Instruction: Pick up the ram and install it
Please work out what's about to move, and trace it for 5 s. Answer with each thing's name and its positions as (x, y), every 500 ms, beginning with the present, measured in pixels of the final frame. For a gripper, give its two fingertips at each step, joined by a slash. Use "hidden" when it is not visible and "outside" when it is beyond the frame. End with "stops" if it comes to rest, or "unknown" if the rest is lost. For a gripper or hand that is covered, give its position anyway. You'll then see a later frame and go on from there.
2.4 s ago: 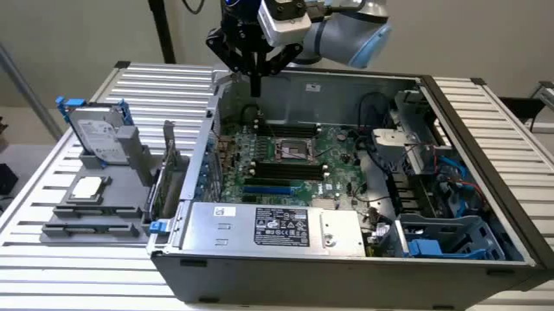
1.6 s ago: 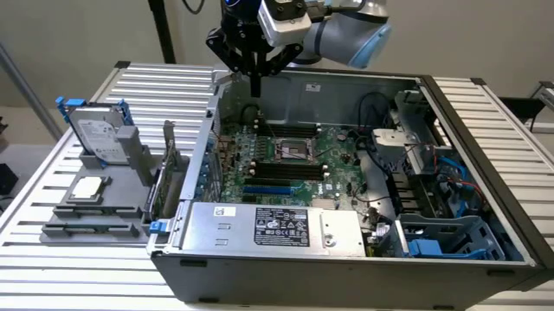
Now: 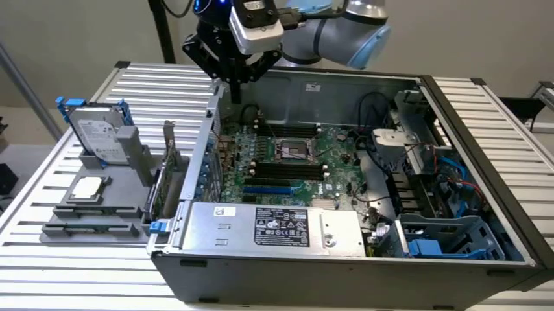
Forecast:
gripper: (239, 98)/(238, 98) (227, 102)/(227, 102) (216, 106)/(215, 106) (204, 109)/(203, 109) (191, 113)/(191, 113) (178, 116)/(178, 116) (165, 120)/(165, 120) (151, 123)/(151, 123) (137, 127)/(137, 126) (123, 130)/(123, 130) (109, 133)/(108, 133)

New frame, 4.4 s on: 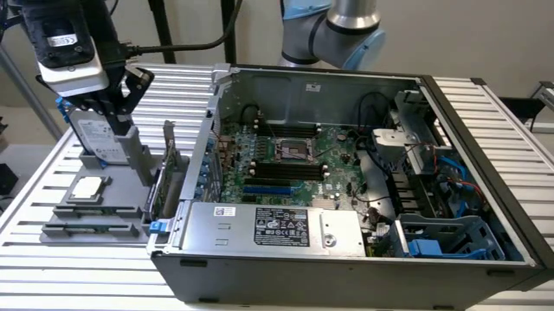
gripper: (126, 129)/(126, 129) (112, 133)/(111, 133) (97, 136)/(96, 136) (82, 140)/(81, 140) (67, 143)/(67, 143) (55, 147)/(54, 147) (49, 149)/(49, 149) stops

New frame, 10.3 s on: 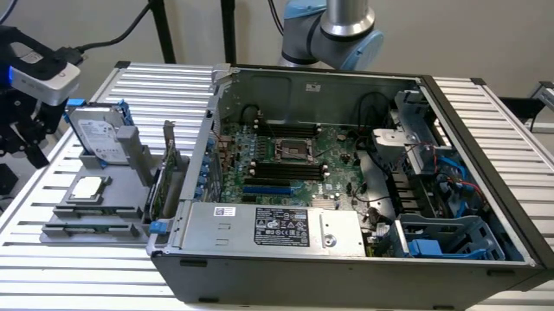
gripper: (41, 161)/(41, 162) (42, 163)/(41, 164) (43, 166)/(42, 166) (44, 169)/(44, 169) (46, 171)/(46, 172) (48, 174)/(48, 175) (50, 176)/(50, 176) (54, 175)/(53, 175) (57, 172)/(57, 173) (60, 170)/(55, 178) (65, 171)/(55, 186)

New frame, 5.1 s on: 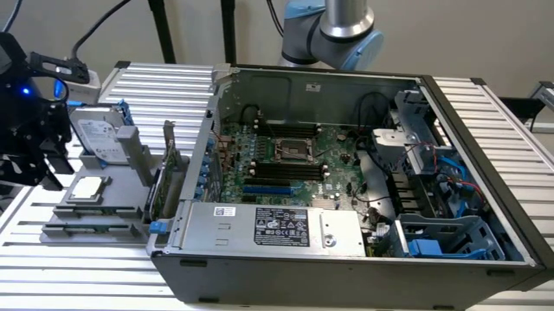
gripper: (65, 172)/(55, 187) (68, 176)/(58, 191) (71, 181)/(62, 195) (74, 185)/(65, 200) (76, 190)/(68, 204) (78, 194)/(70, 209) (81, 198)/(73, 213) (83, 202)/(75, 217) (85, 206)/(78, 221) (87, 210)/(80, 224) (89, 213)/(83, 227)

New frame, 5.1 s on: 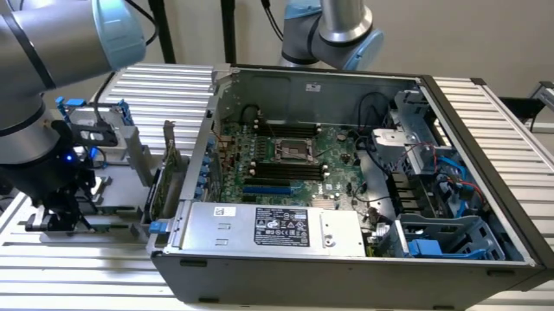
gripper: (90, 213)/(83, 228) (92, 216)/(85, 231) (94, 219)/(88, 234) (96, 222)/(90, 236) (96, 222)/(90, 237) (97, 222)/(91, 236) (96, 221)/(91, 236) (95, 224)/(91, 233) stops

